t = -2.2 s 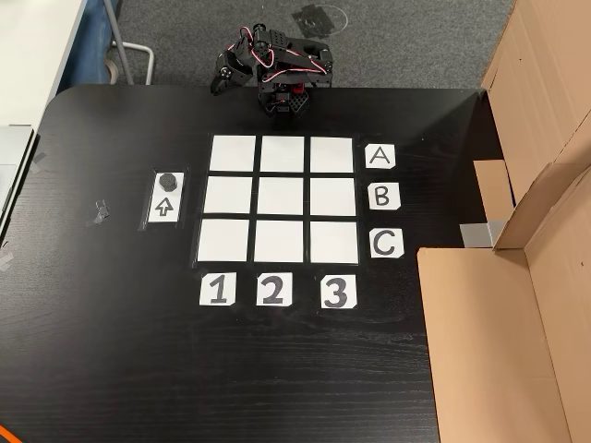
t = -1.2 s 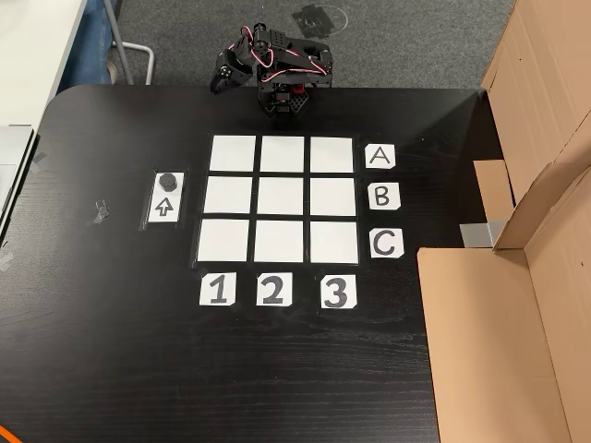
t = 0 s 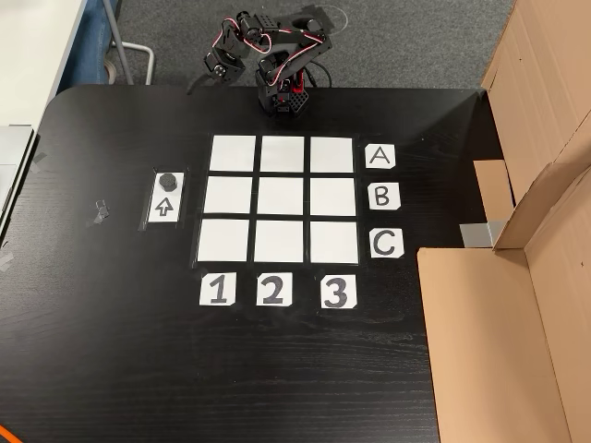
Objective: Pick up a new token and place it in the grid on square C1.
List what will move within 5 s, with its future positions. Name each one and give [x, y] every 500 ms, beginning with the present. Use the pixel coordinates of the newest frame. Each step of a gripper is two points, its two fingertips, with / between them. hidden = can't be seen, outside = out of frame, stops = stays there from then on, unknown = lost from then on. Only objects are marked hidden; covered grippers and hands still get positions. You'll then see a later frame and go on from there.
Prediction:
gripper: [205, 100]/[190, 97] [185, 110]/[164, 109] [177, 126]/[155, 129] [163, 137]/[138, 141] [172, 152]/[136, 165] [180, 157]/[140, 176] [180, 162]/[138, 181] [183, 166]/[143, 189] [186, 168]/[147, 192] [186, 170]/[151, 190] [189, 172]/[156, 194]

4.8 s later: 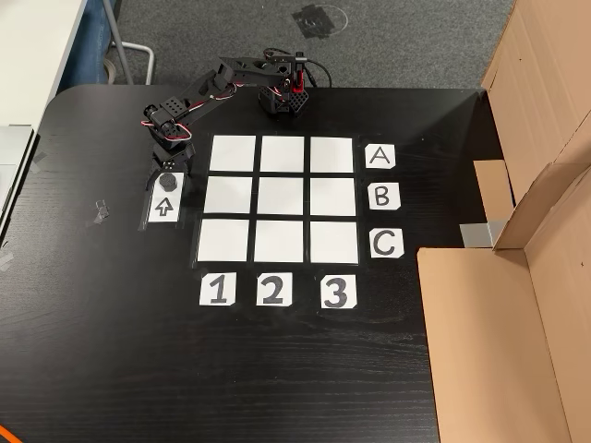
dark gray token: [168, 182] [170, 180] [177, 174] [178, 173] [174, 160] [184, 159] [203, 169] [215, 184] [214, 196] [214, 206] [215, 217]
gripper: [187, 171]/[153, 192] [190, 174]/[164, 191] [189, 176]/[177, 183] [188, 174]/[177, 181] [182, 162]/[170, 168] [191, 162]/[181, 169] [210, 170]/[201, 178] [221, 183]/[213, 192] [220, 196]/[212, 205] [220, 206]/[212, 215] [222, 217]/[214, 225]

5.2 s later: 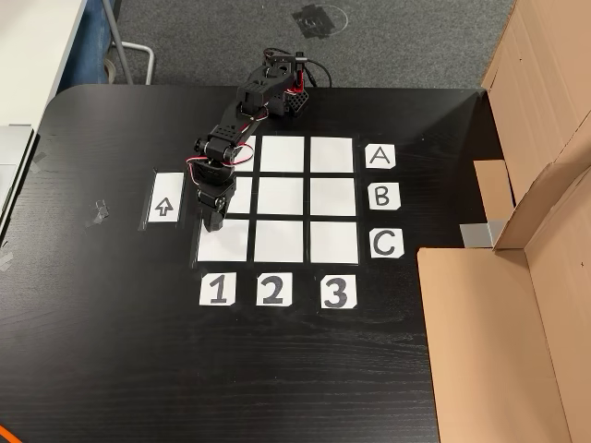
dark gray token: [215, 221] [215, 237] stops
gripper: [221, 220]/[213, 229] [224, 225]/[211, 239] [218, 216]/[198, 235] [190, 173]/[159, 186] [172, 130]/[136, 133] [162, 89]/[124, 81] [172, 85]/[136, 74] [189, 91]/[162, 83] [201, 97]/[188, 93] [206, 93]/[206, 93] [208, 92]/[208, 92]

